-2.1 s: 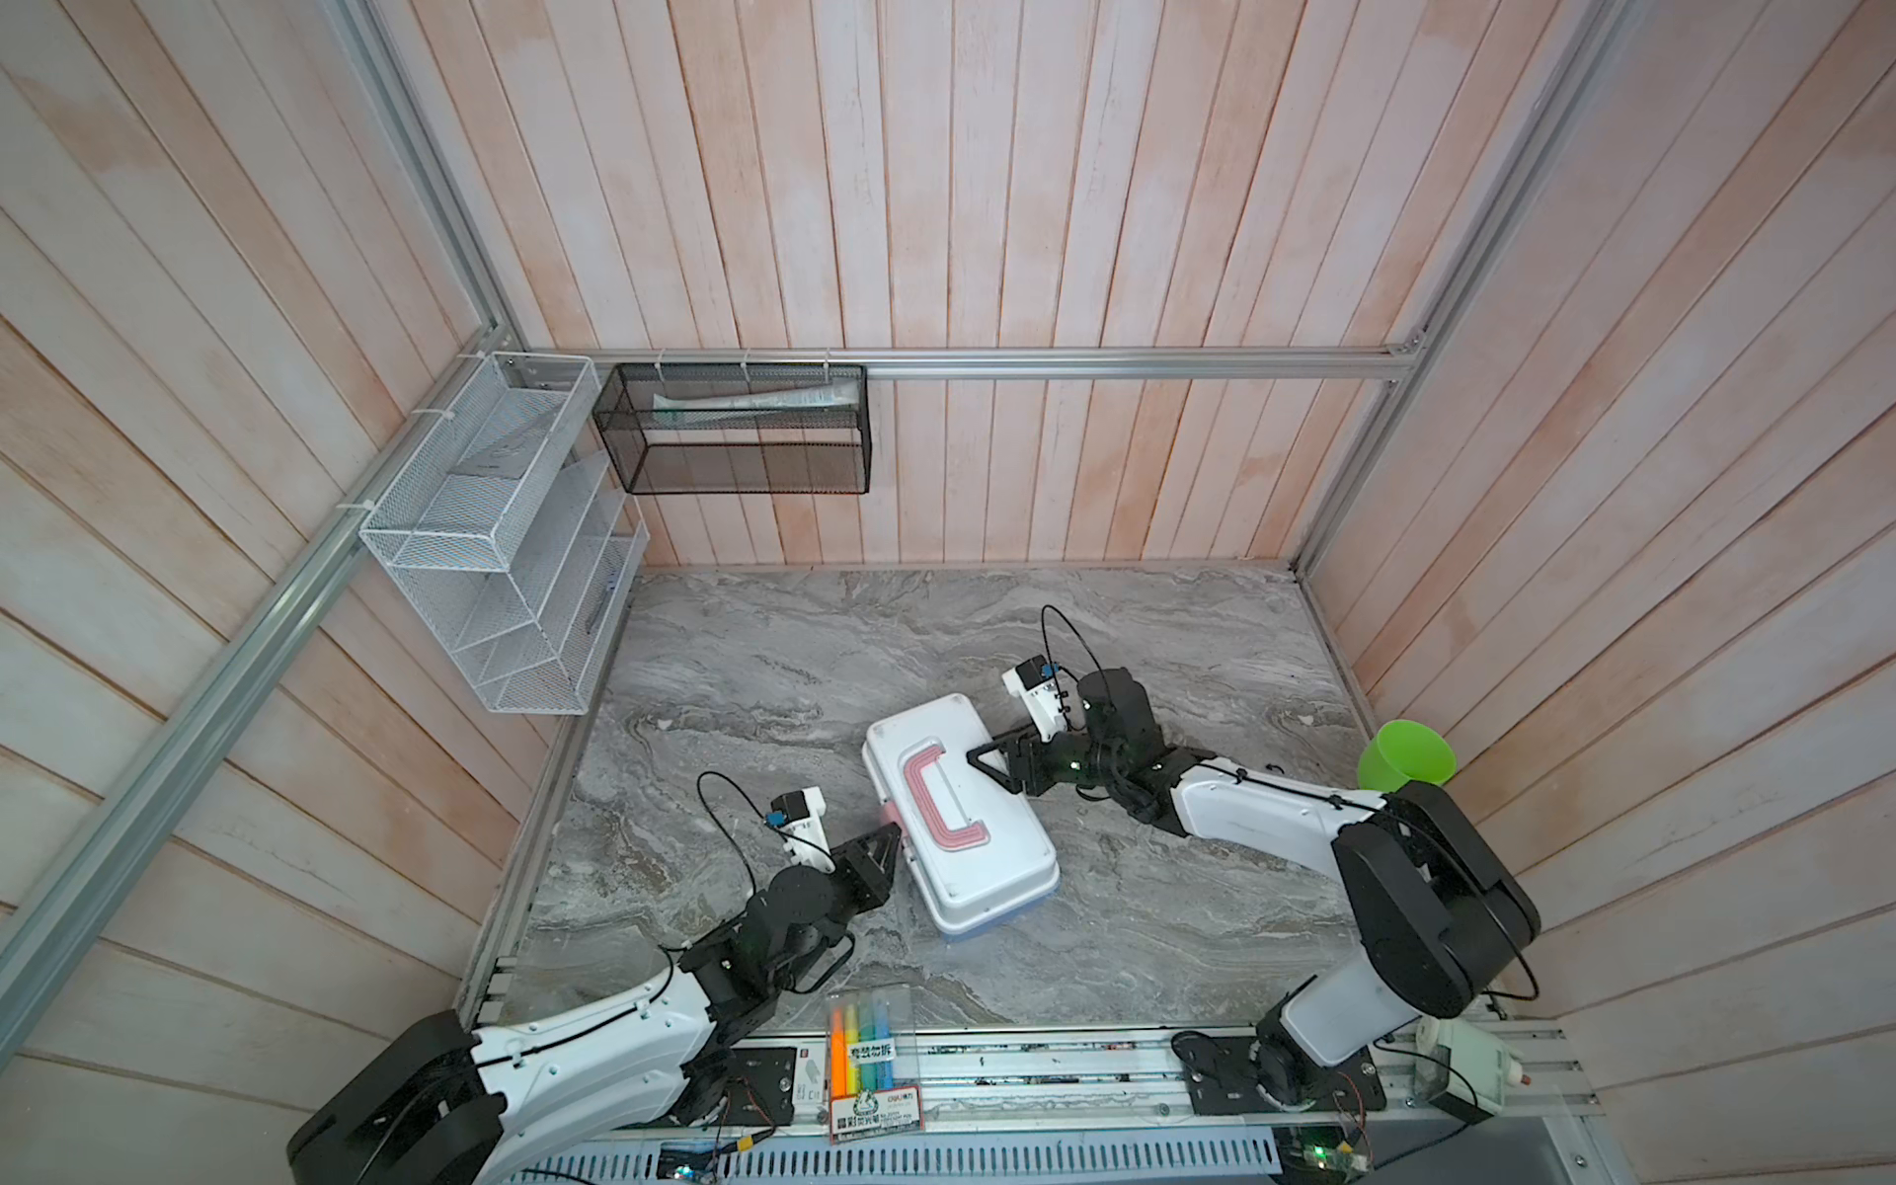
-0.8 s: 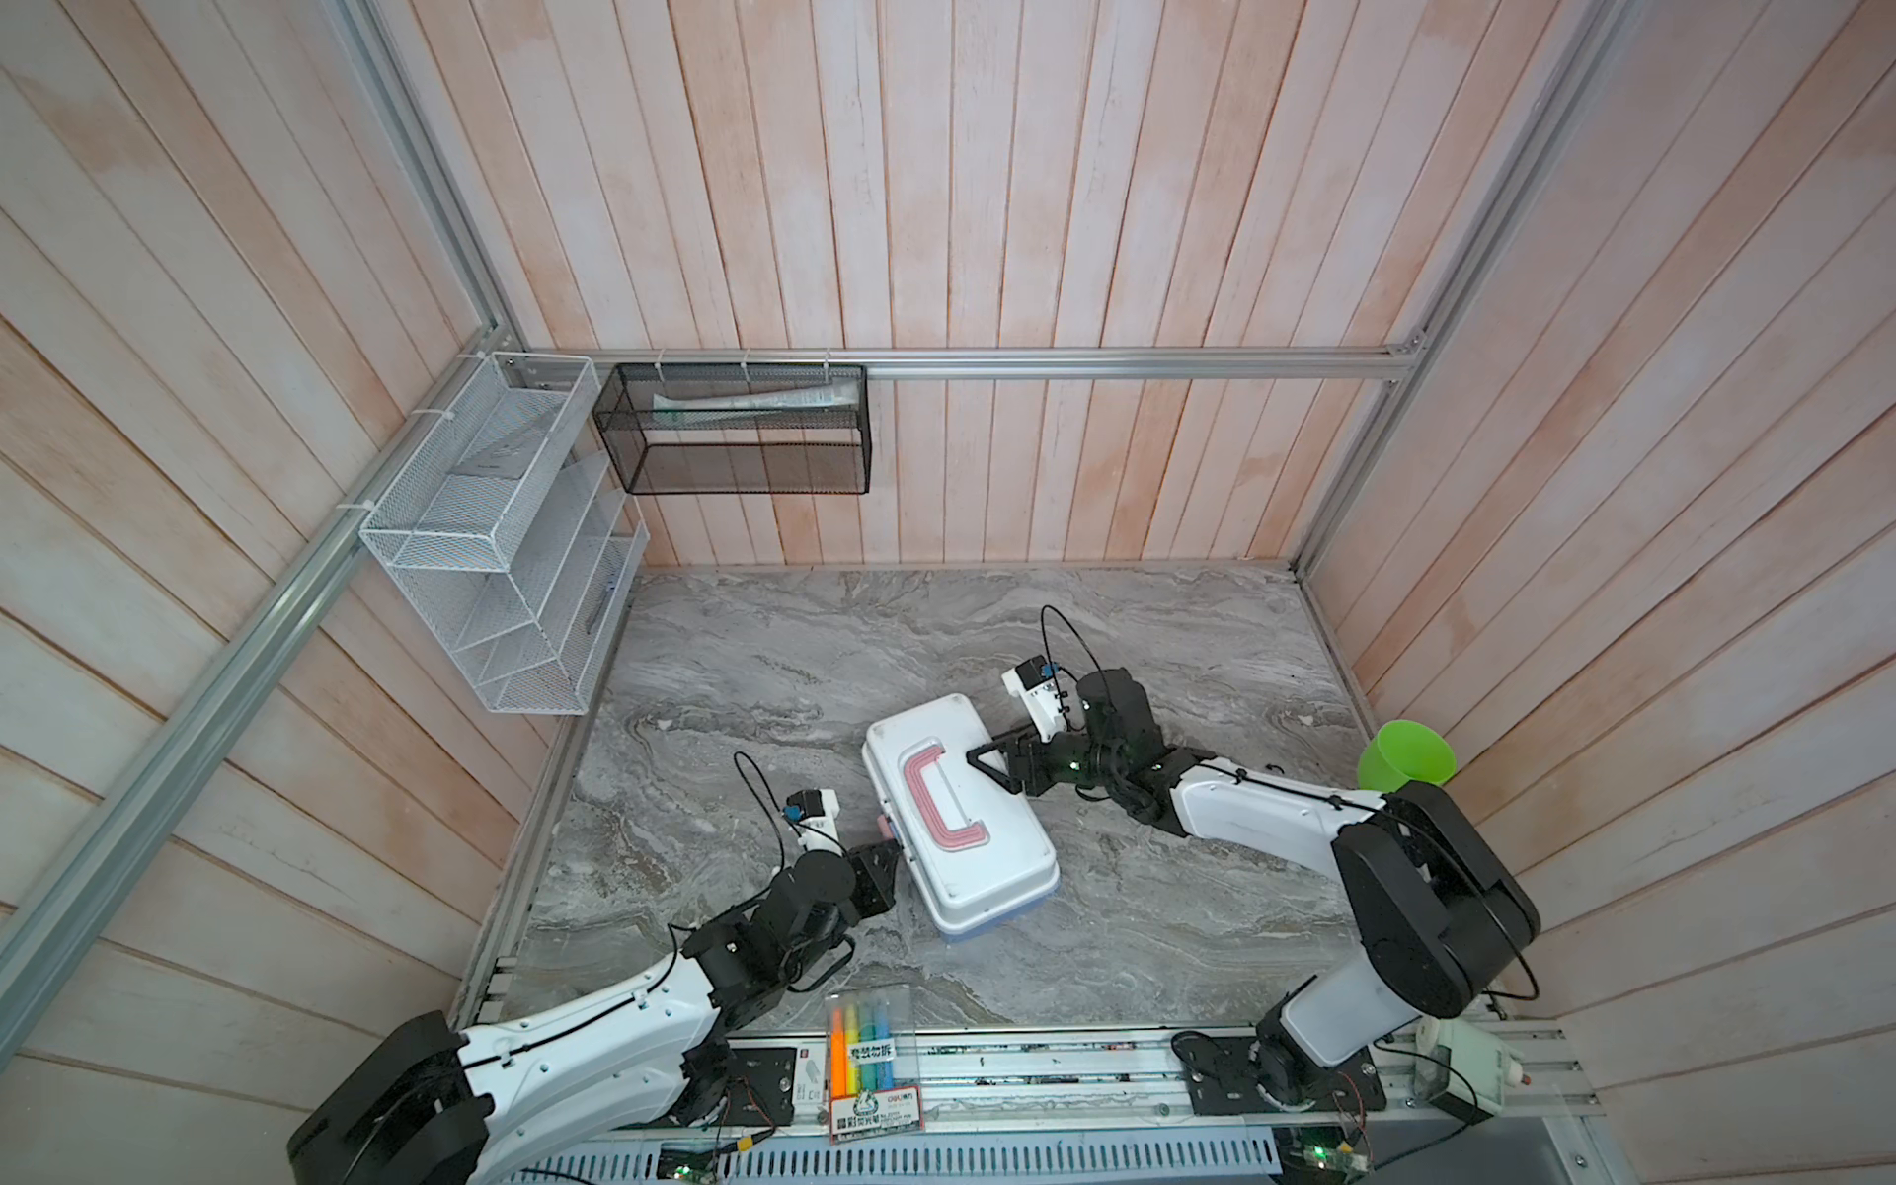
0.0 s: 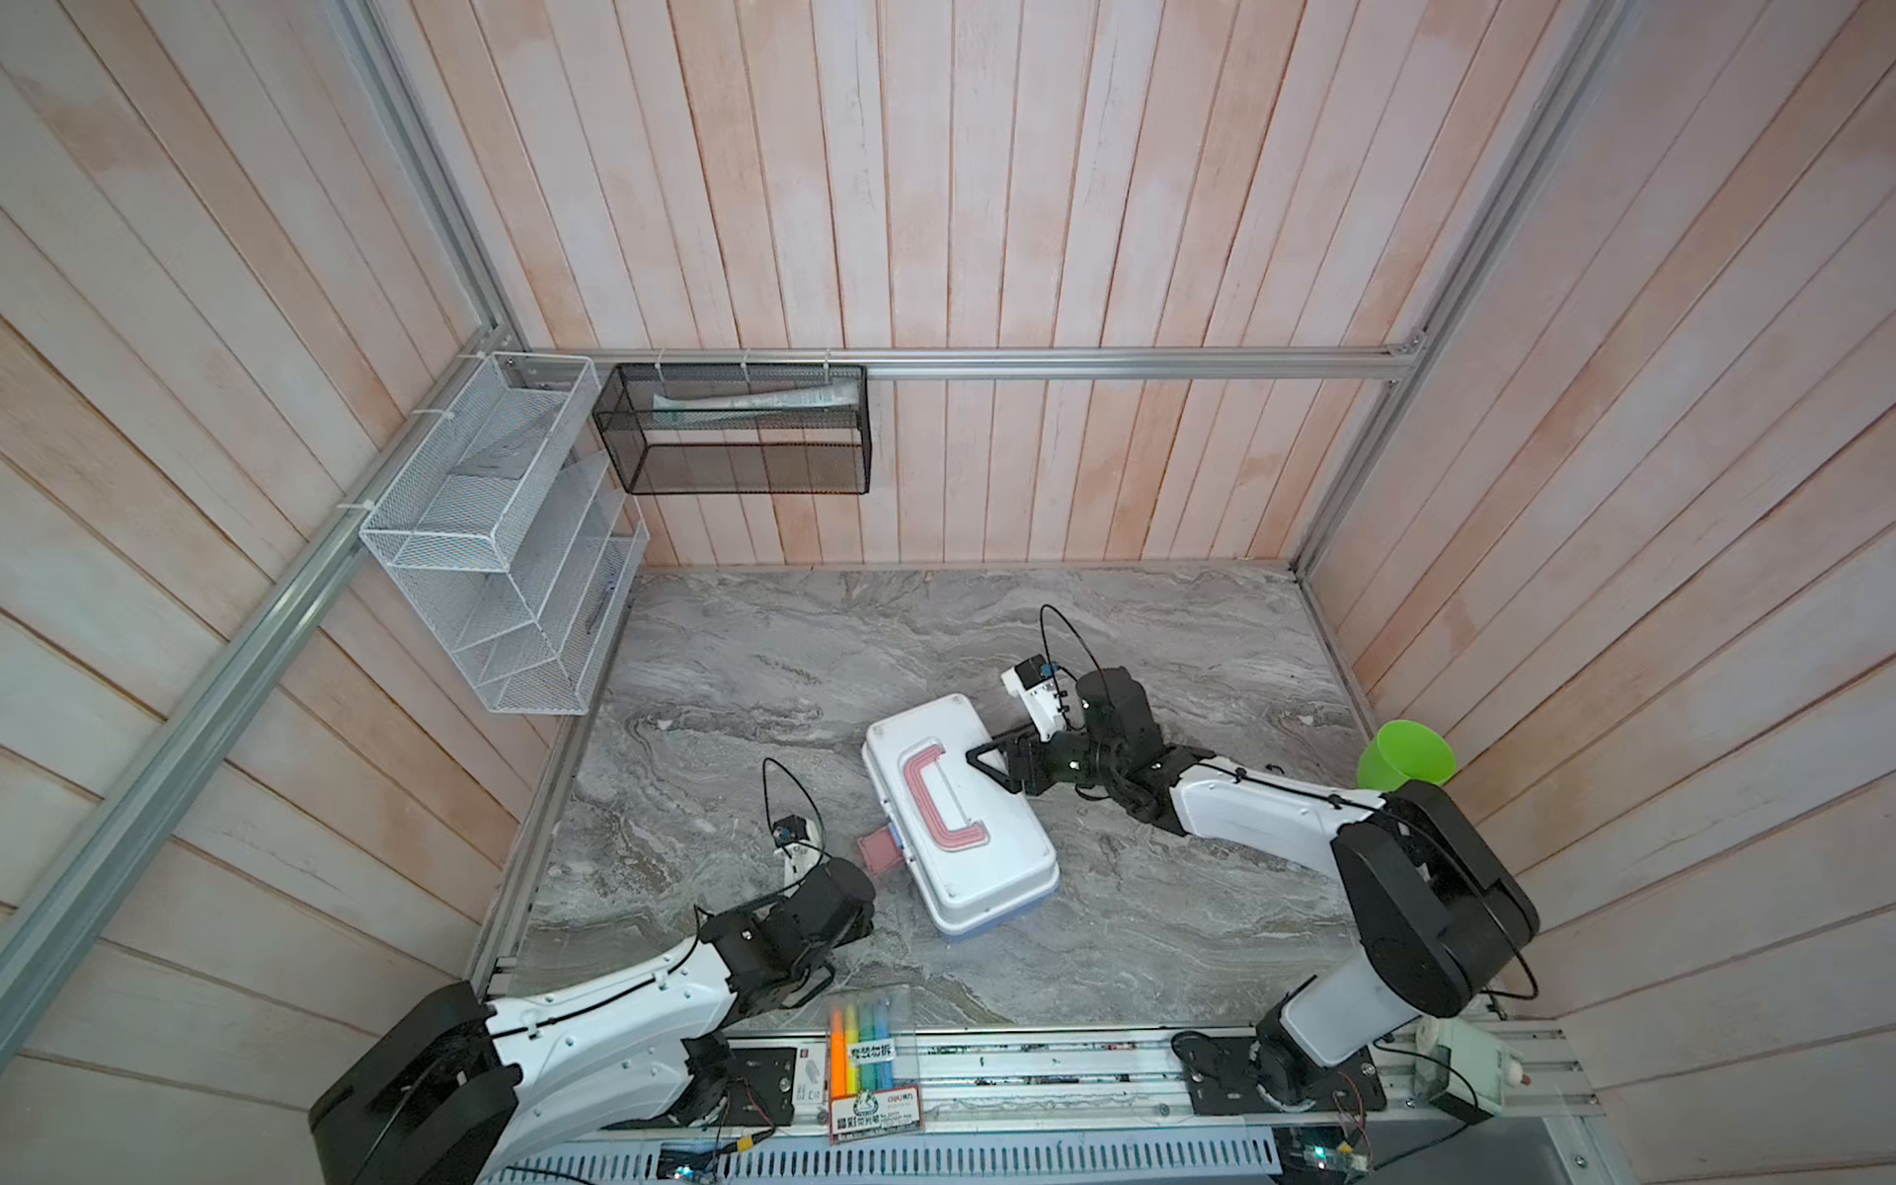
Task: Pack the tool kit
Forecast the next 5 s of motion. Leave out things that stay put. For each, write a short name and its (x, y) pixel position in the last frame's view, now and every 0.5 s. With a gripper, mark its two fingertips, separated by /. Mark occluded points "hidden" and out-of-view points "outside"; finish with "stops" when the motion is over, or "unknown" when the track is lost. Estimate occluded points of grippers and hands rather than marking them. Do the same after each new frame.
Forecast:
robot's left gripper: (834, 895)/(863, 885) (826, 904)/(891, 894) (822, 883)/(896, 878) (825, 873)/(897, 868) (815, 849)/(883, 833) (824, 899)/(894, 891) (836, 878)/(908, 881) (814, 863)/(886, 857) (827, 854)/(886, 839) (848, 858)/(887, 843) (872, 831)/(887, 825)

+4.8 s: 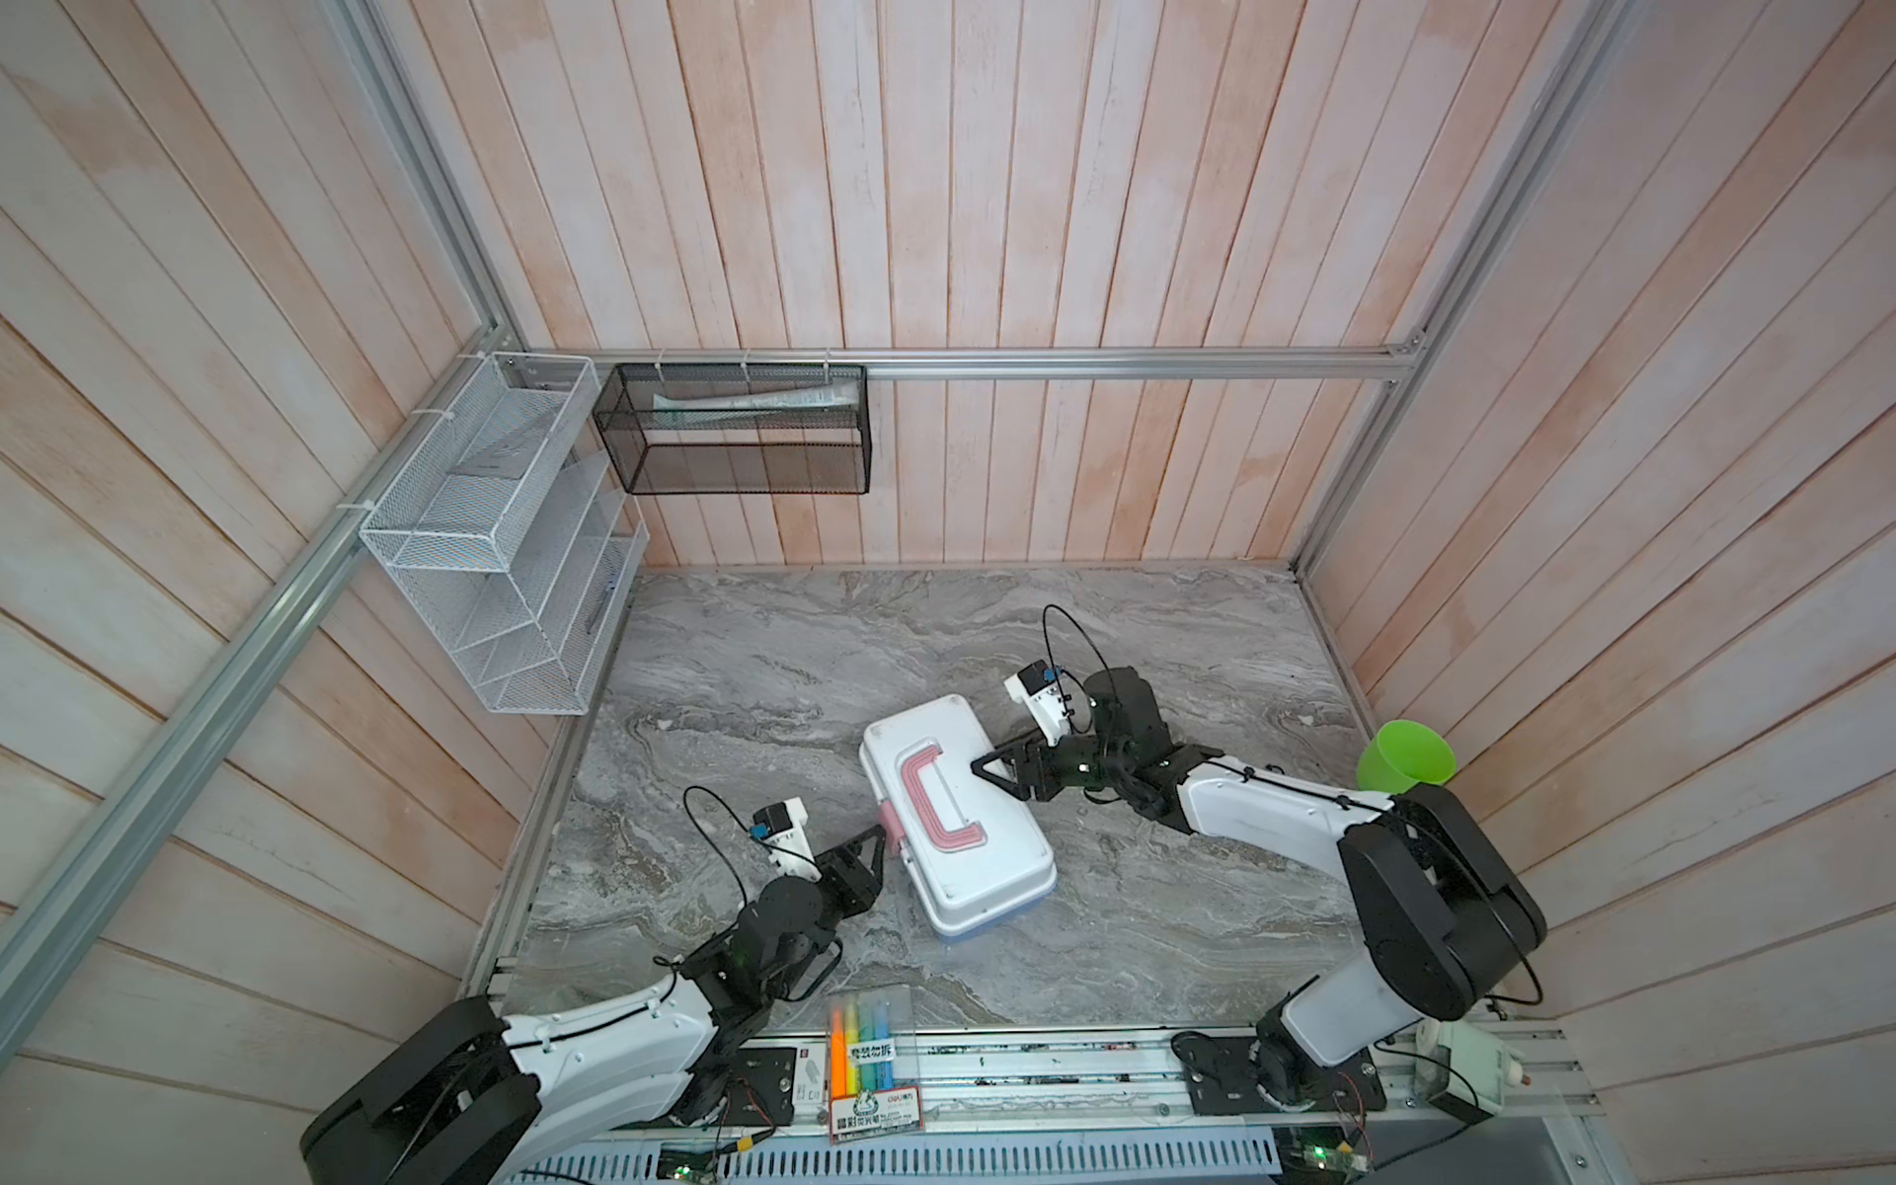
robot's left gripper: (861, 839)/(883, 830) (879, 831)/(892, 827) (878, 836)/(891, 831) (882, 842)/(895, 837) (886, 834)/(893, 831) (898, 830)/(899, 830) (873, 825)/(894, 817) (873, 838)/(895, 832) (835, 897)/(857, 890) (836, 894)/(900, 888) (834, 867)/(903, 868)

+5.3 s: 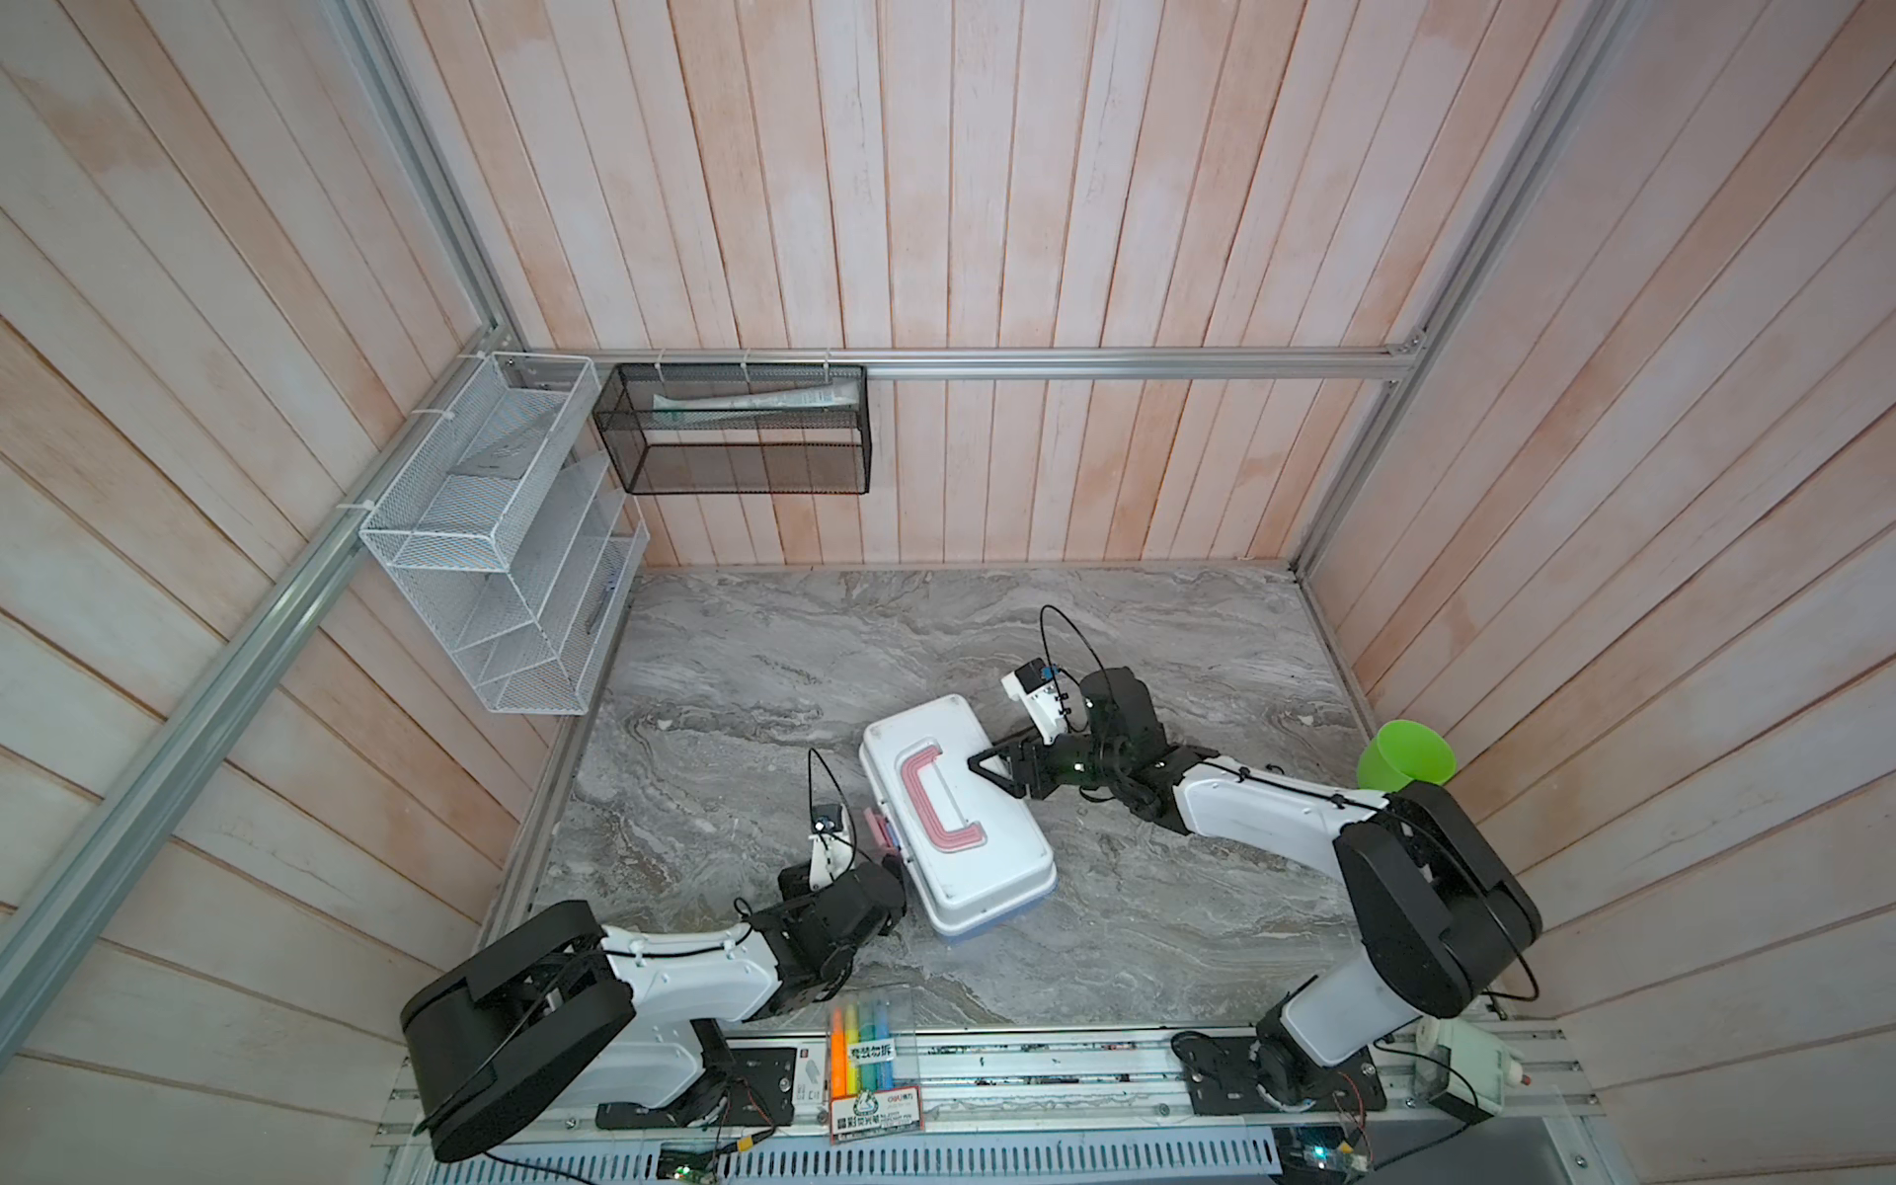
robot's left gripper: (818, 863)/(889, 856) (815, 843)/(883, 832) (851, 860)/(894, 848) (861, 851)/(888, 843) (881, 832)/(901, 827) stops

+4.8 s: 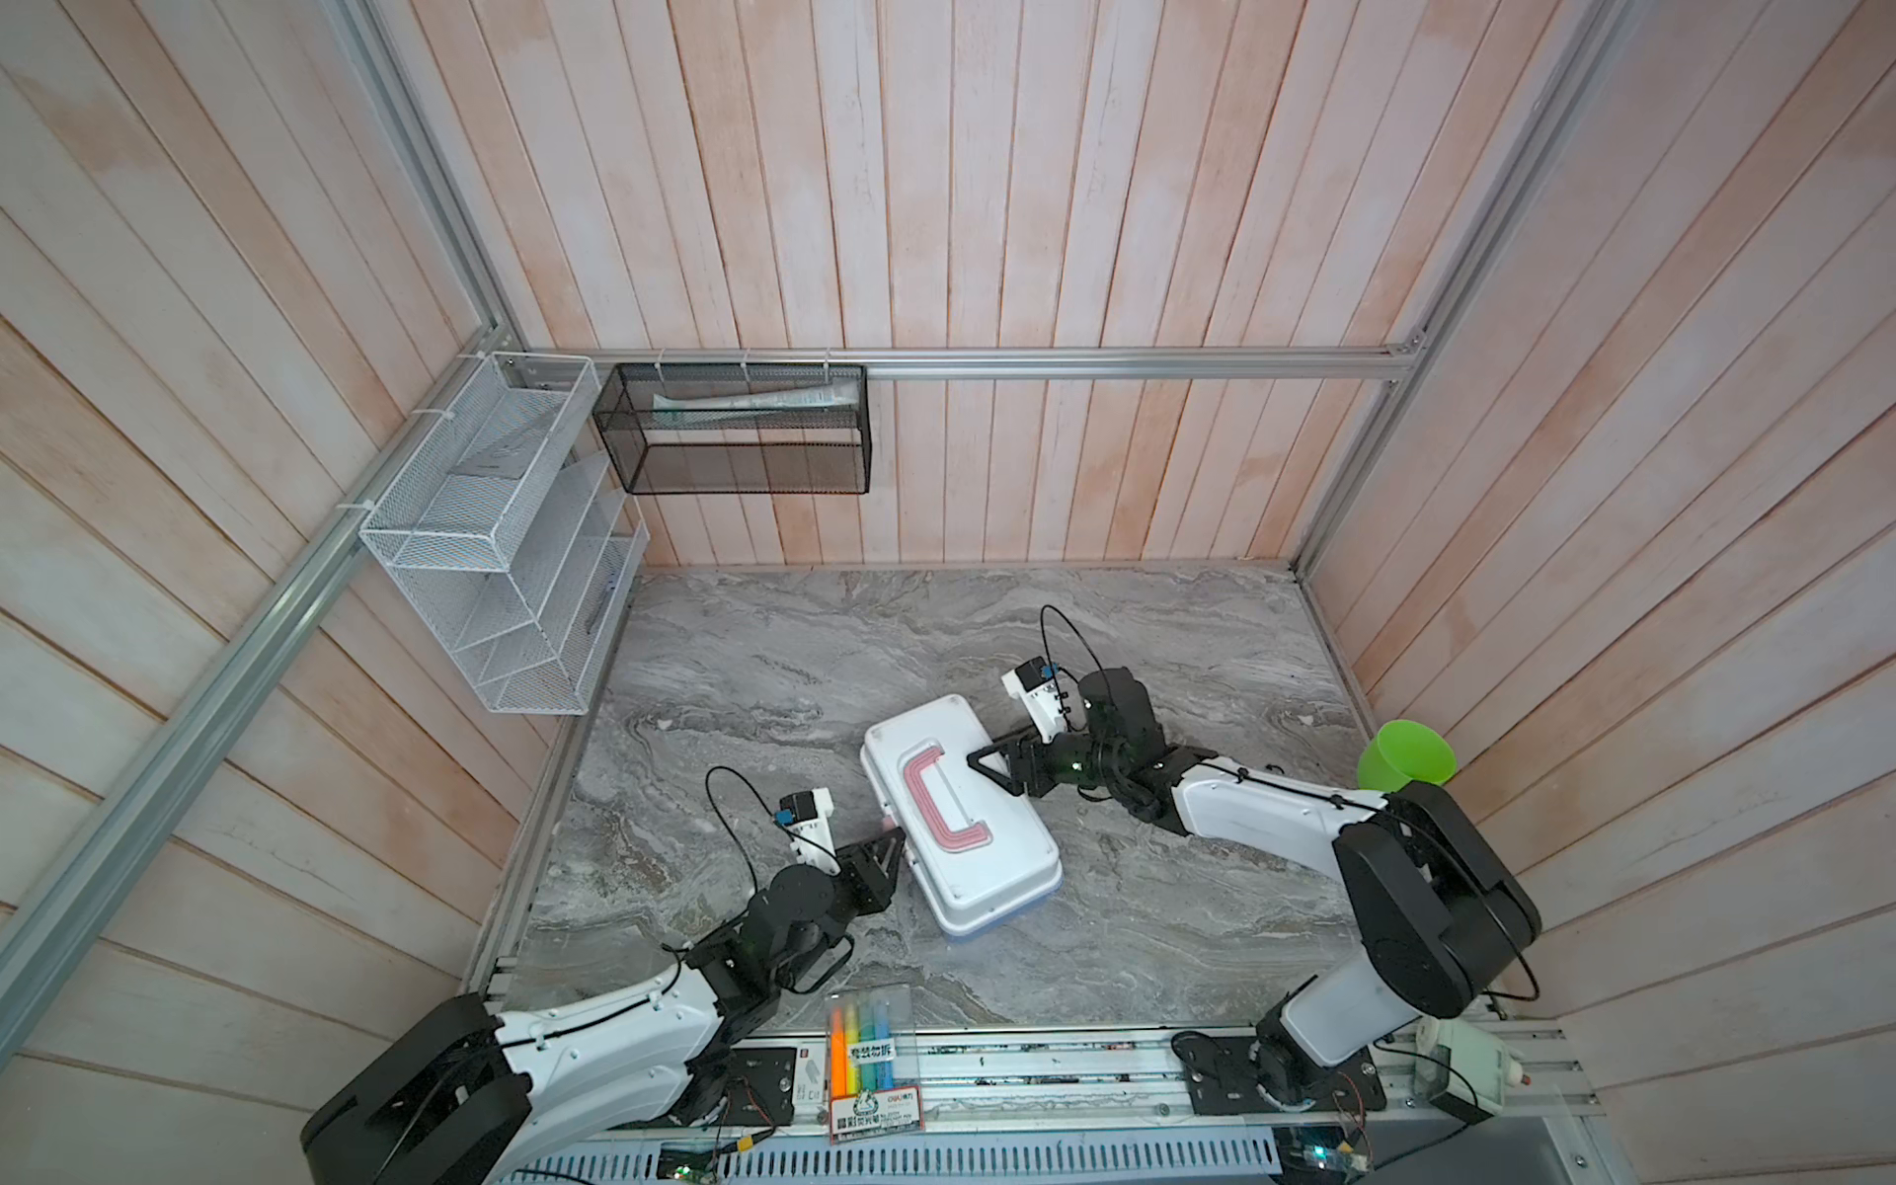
robot's left gripper: (887, 836)/(902, 832) (863, 850)/(871, 847) (886, 854)/(886, 854) (891, 843)/(892, 843) (891, 842)/(891, 842) (867, 851)/(892, 843) (879, 840)/(903, 834) (880, 837)/(905, 830) (851, 890)/(874, 882) (842, 892)/(887, 876) (847, 891)/(913, 891)

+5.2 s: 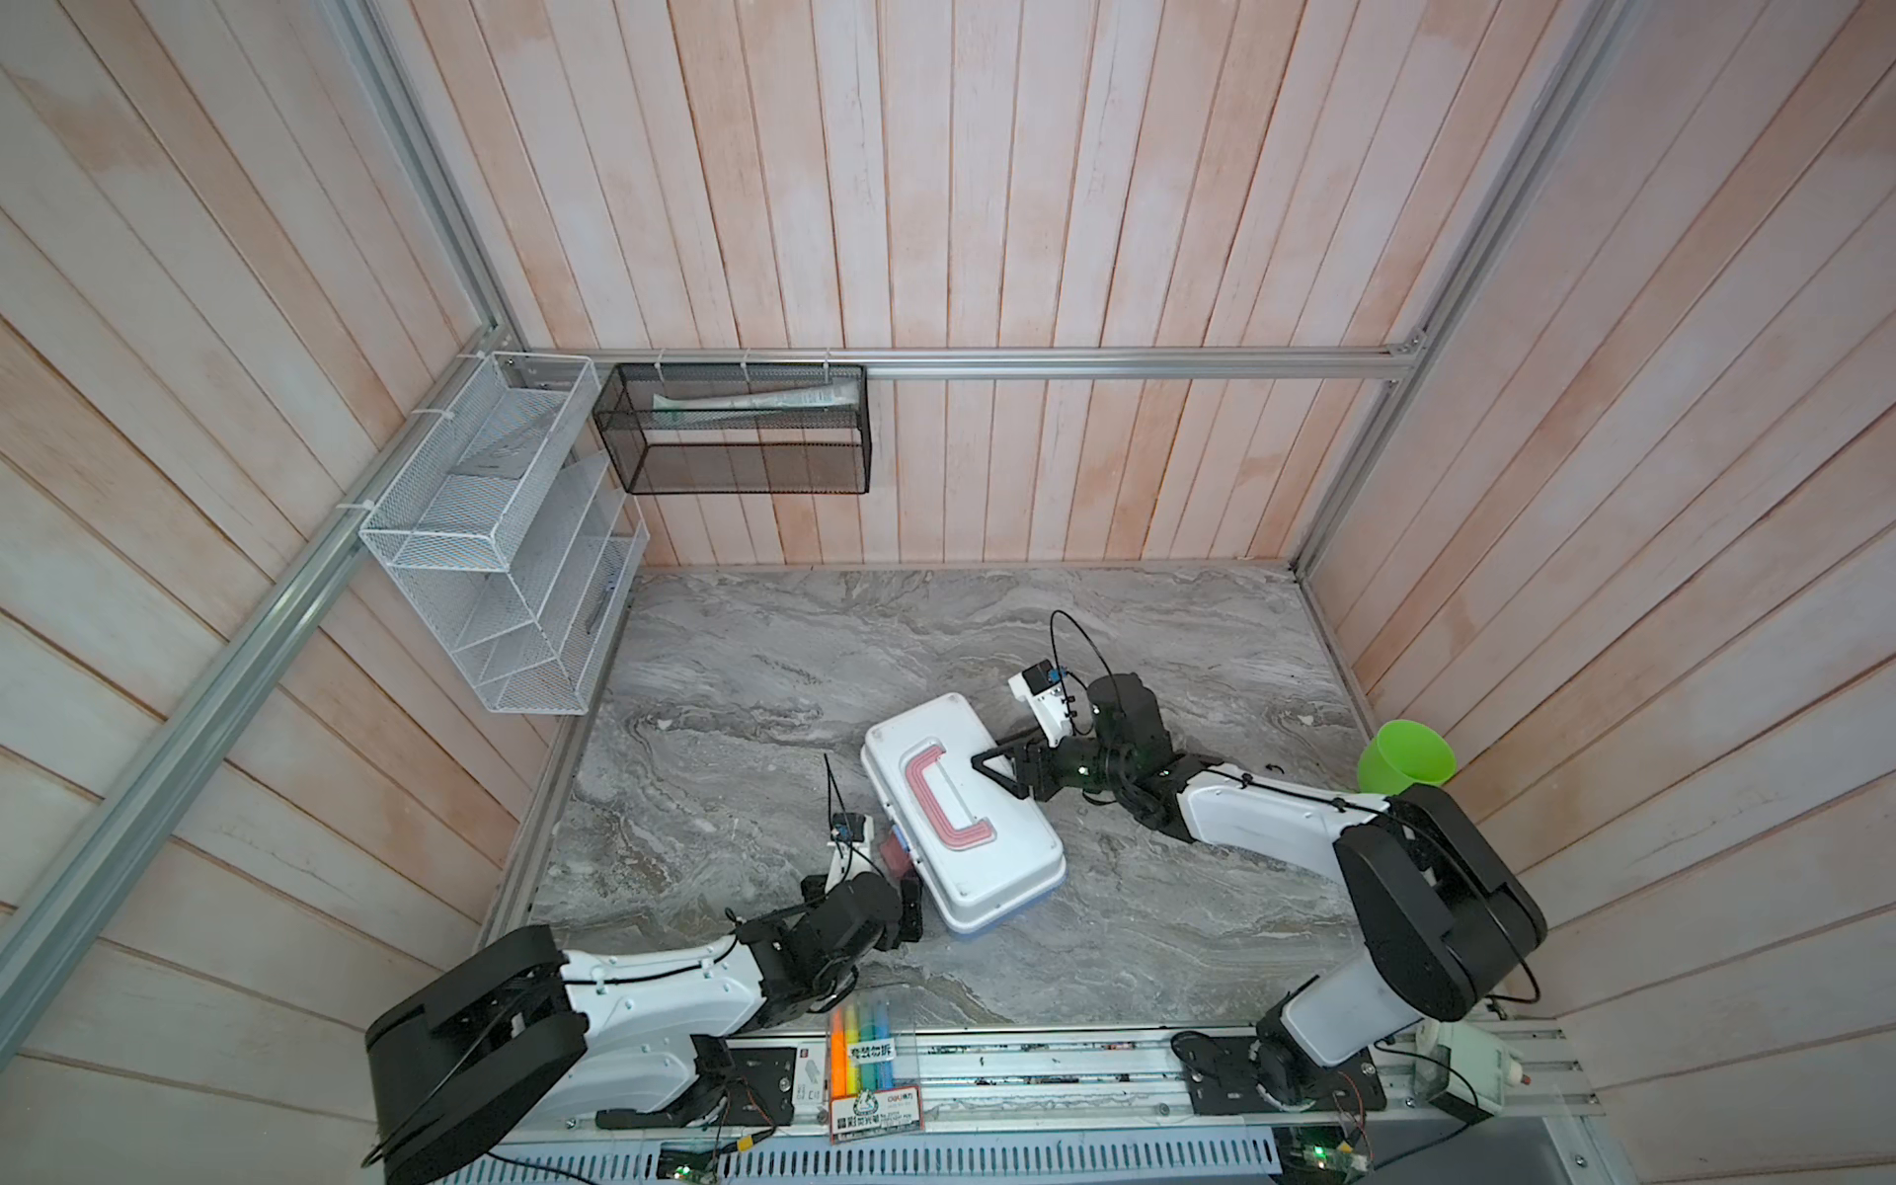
robot's left gripper: (852, 877)/(920, 881) (831, 869)/(904, 864) (855, 846)/(893, 841) (877, 838)/(894, 832) (896, 830)/(900, 828) (895, 825)/(898, 823) (894, 827)/(902, 823) (894, 833)/(910, 826) (891, 851)/(909, 844) (895, 856)/(911, 850) (884, 845)/(899, 839)

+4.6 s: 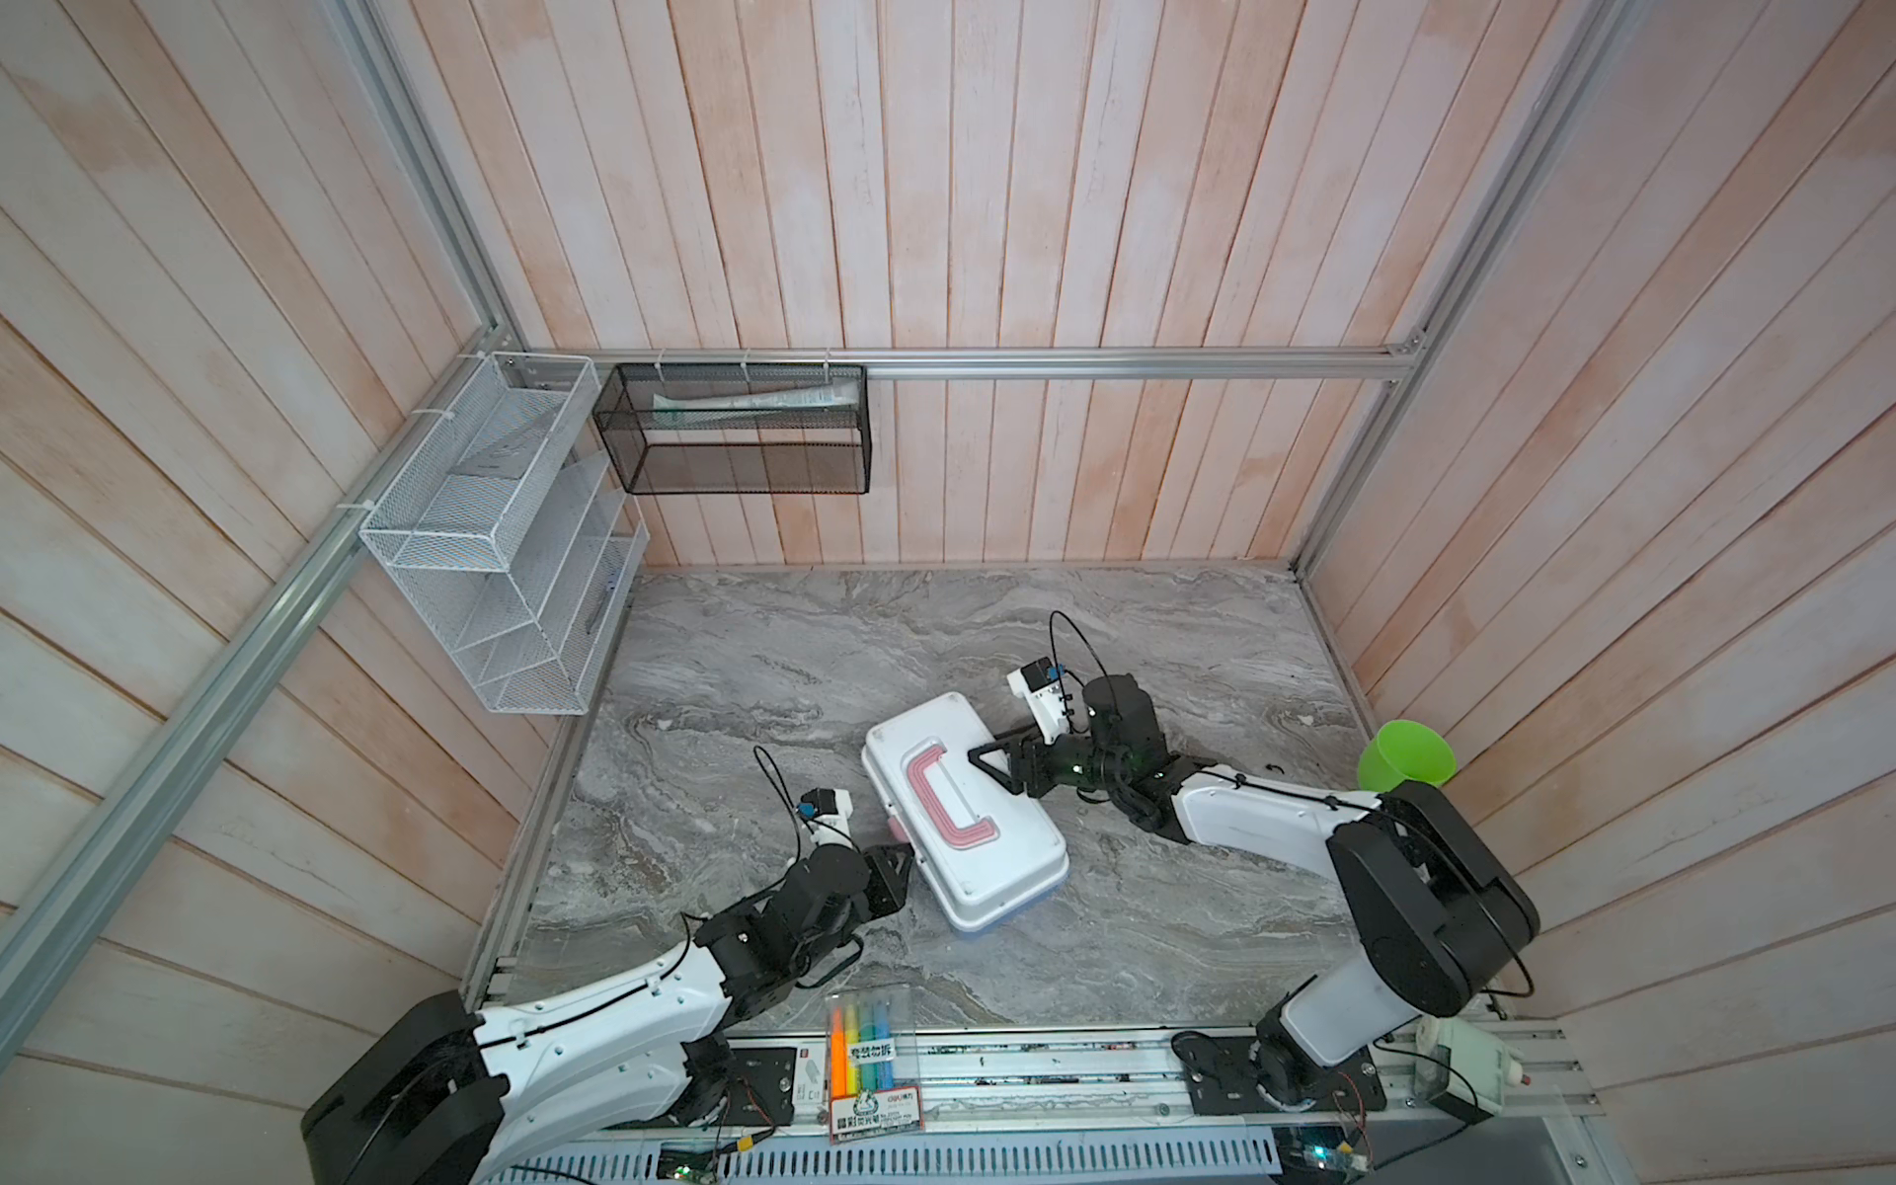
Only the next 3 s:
robot's left gripper: (896, 856)/(911, 850) (877, 840)/(887, 835) (889, 849)/(890, 849) (897, 841)/(897, 840) (789, 777)/(857, 758) (652, 777)/(725, 754) (696, 723)/(766, 718)
robot's right gripper: (970, 757)/(991, 745) (970, 757)/(991, 745) (969, 757)/(991, 745) (964, 754)/(987, 742) (1042, 735)/(1075, 728) (1244, 723)/(1296, 739) (1219, 722)/(1293, 735)

